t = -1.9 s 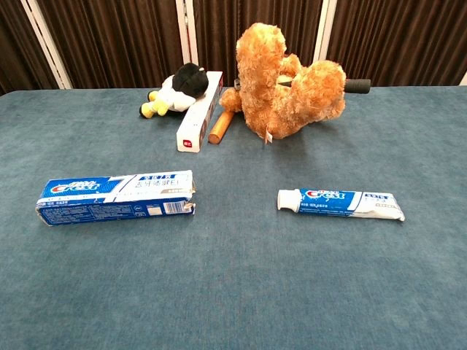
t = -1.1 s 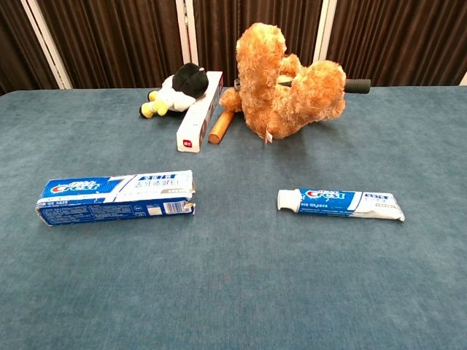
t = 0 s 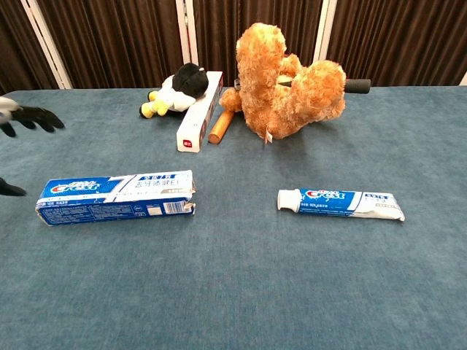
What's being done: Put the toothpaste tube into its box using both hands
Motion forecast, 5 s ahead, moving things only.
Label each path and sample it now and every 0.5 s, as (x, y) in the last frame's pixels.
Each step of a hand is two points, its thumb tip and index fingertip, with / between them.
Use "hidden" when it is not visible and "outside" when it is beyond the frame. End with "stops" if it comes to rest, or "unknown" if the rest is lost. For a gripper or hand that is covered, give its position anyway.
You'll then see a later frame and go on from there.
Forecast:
blue and white toothpaste box: (117, 198) (117, 198) (112, 192) (86, 117) (61, 61) (38, 40) (26, 38) (29, 43) (43, 46) (106, 40) (157, 57)
blue and white toothpaste tube: (341, 204) (341, 204) (341, 204) (341, 204) (341, 204) (341, 204) (341, 204) (343, 205) (357, 187) (414, 109) (447, 37)
left robot hand: (25, 193)/(63, 127) (82, 217)/(110, 168) (91, 205)/(104, 172) (61, 132)/(72, 95) (32, 76)/(41, 37) (7, 55)/(16, 14) outside outside (17, 60)/(18, 17) (79, 60)/(75, 16) (132, 82)/(130, 41)
right robot hand: outside outside outside outside outside (386, 200)/(367, 175) (361, 209)/(344, 179) (373, 218)/(361, 191) (386, 196)/(379, 173) outside outside

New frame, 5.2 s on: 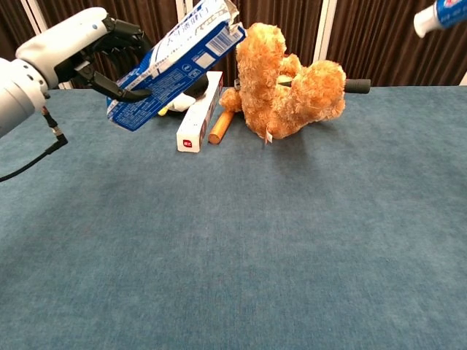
blue and white toothpaste box: (175, 66) (192, 55) (231, 39) (263, 32) (283, 31) (297, 32) (304, 29) (314, 34) (338, 31) (363, 22) (369, 17)
left robot hand: (150, 93)/(150, 54) (167, 79)/(169, 41) (204, 64)/(205, 23) (235, 54)/(235, 14) (255, 53)/(256, 12) (268, 52)/(269, 11) (273, 48)/(275, 8) (280, 53)/(284, 12) (306, 49)/(308, 8) (336, 37)/(334, 0) (347, 30)/(341, 0)

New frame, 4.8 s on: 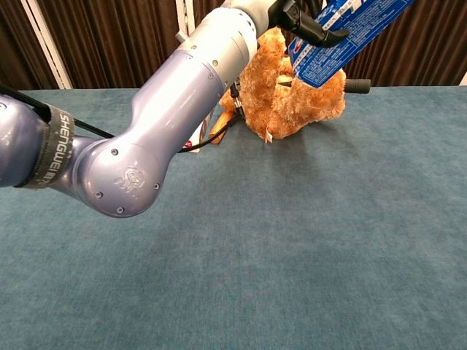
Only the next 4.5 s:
blue and white toothpaste box: (372, 20) (363, 13) (350, 7) (318, 3) (301, 33) (256, 67) (174, 135) (131, 192) (133, 203) (133, 203)
left robot hand: (348, 33)/(344, 0) (346, 26)/(337, 0) (338, 20)/(325, 0) (310, 9)/(294, 0) (285, 13)/(268, 4) (237, 49)/(229, 39) (160, 121)/(156, 111) (123, 181)/(119, 172) (98, 216)/(120, 133) outside

